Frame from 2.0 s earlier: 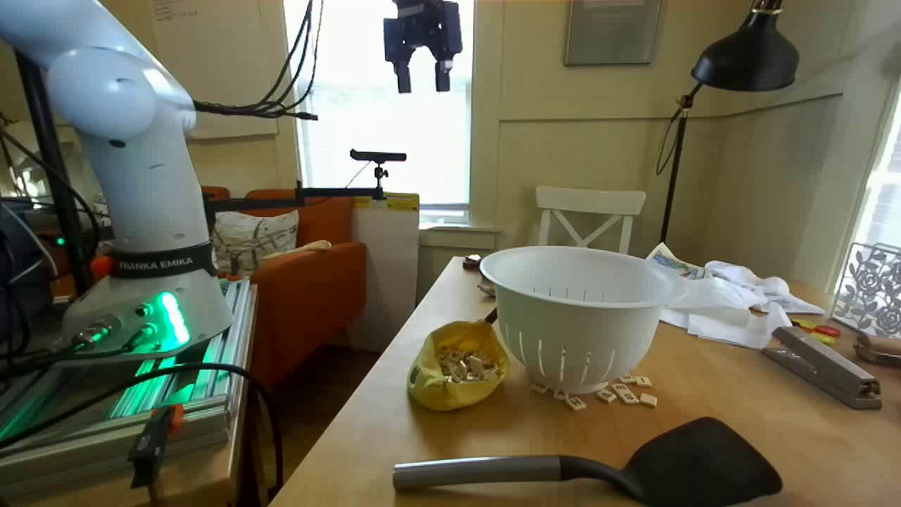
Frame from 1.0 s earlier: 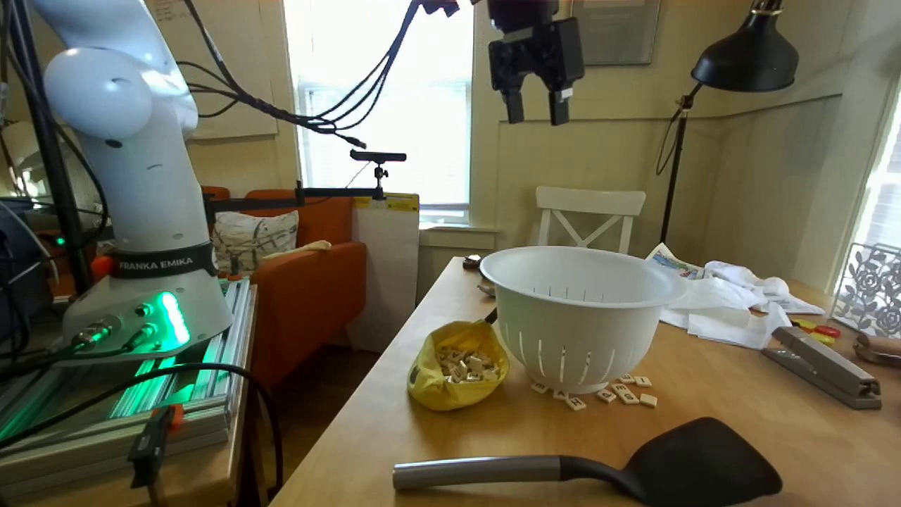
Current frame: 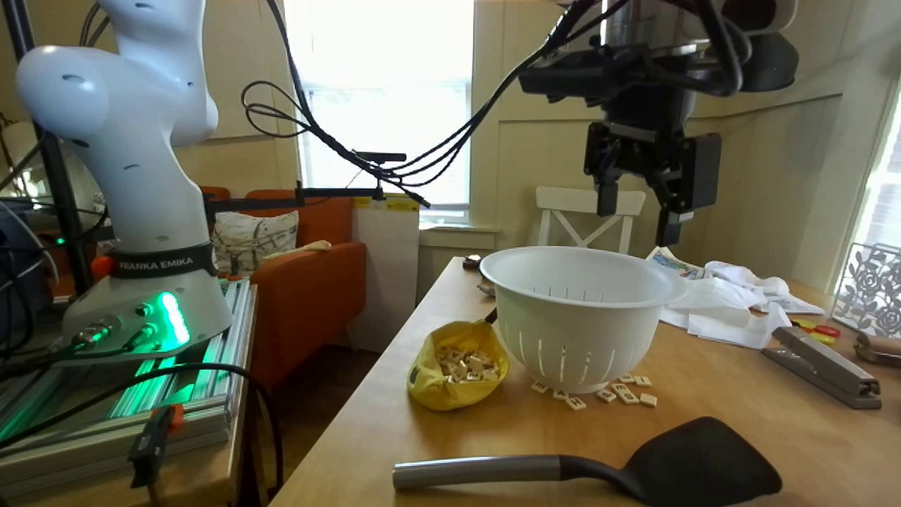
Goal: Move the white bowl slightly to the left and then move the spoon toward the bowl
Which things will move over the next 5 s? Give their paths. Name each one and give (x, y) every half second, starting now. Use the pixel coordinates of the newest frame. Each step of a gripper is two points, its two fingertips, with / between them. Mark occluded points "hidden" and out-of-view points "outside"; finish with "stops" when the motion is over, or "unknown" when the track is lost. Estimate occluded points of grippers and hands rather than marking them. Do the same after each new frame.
white colander bowl: (581, 317) (581, 317) (581, 317) (581, 317) (572, 307) (575, 271) (671, 232) (783, 253) (773, 269) (732, 281) (681, 279)
gripper: (663, 245)/(607, 218) (618, 274)/(574, 235) (640, 308)/(590, 261) (618, 343)/(587, 301) (604, 323)/(596, 310) (589, 285)/(586, 277) (672, 232)/(671, 225) (773, 231)/(775, 224) (769, 292)/(774, 286) (706, 286)/(709, 280) (663, 274)/(665, 269)

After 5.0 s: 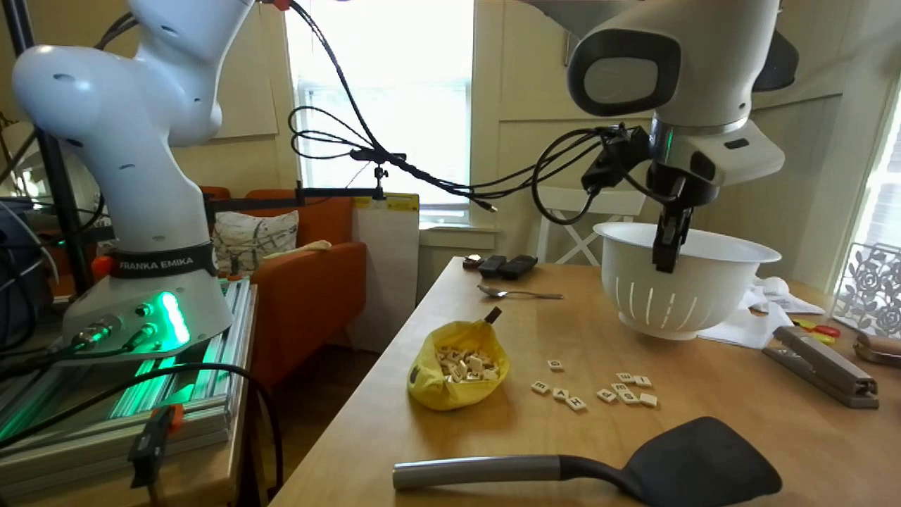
white colander bowl: (681, 279) (630, 247) (626, 255) (625, 260) stops
gripper: (663, 274)/(665, 269) (621, 242)/(622, 237) (614, 246)/(615, 242) (609, 255)/(612, 245) (612, 240)/(616, 217) (555, 196)/(546, 179) (504, 202)/(492, 187) (501, 209)/(492, 193) (471, 258)/(475, 240) (492, 270)/(494, 251) (495, 277)/(497, 258)

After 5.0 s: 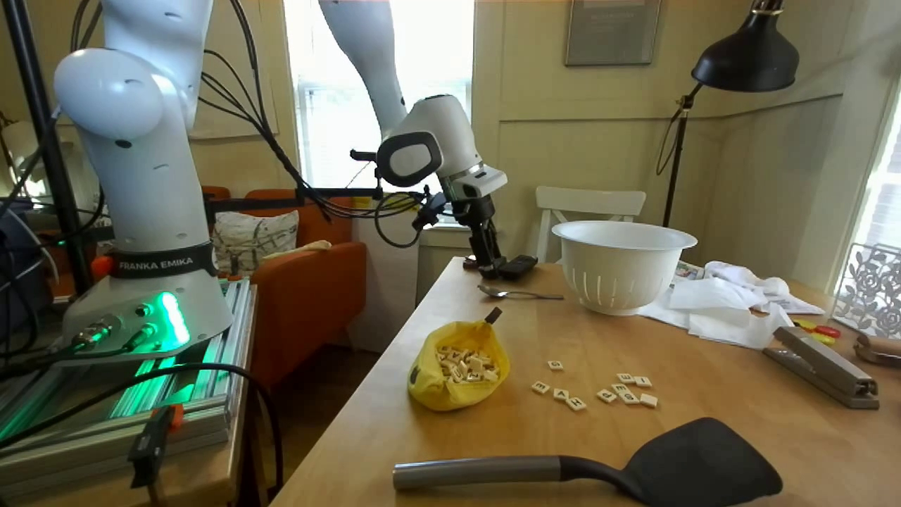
metal spoon: (518, 293) (518, 293) (518, 293) (518, 293) (518, 293) (518, 292) (517, 277) (528, 262) (536, 267) (540, 278) (541, 283)
gripper: (495, 277)/(497, 258) (495, 296)/(497, 276) (508, 295)/(508, 277) (515, 296)/(515, 285) (514, 297)/(514, 286) (514, 293)/(514, 291) (512, 280)/(512, 279) (529, 261)/(527, 260) (535, 264)/(533, 263) (535, 279)/(532, 278) (543, 281)/(538, 279)

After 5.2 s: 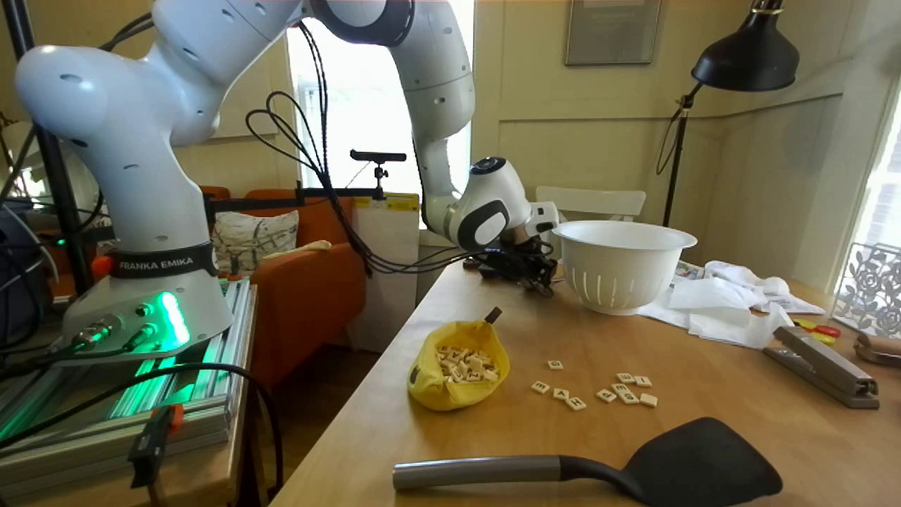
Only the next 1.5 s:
gripper: (546, 284)/(535, 279) (550, 279)/(532, 263) (519, 264)/(511, 245) (505, 195)/(503, 185)

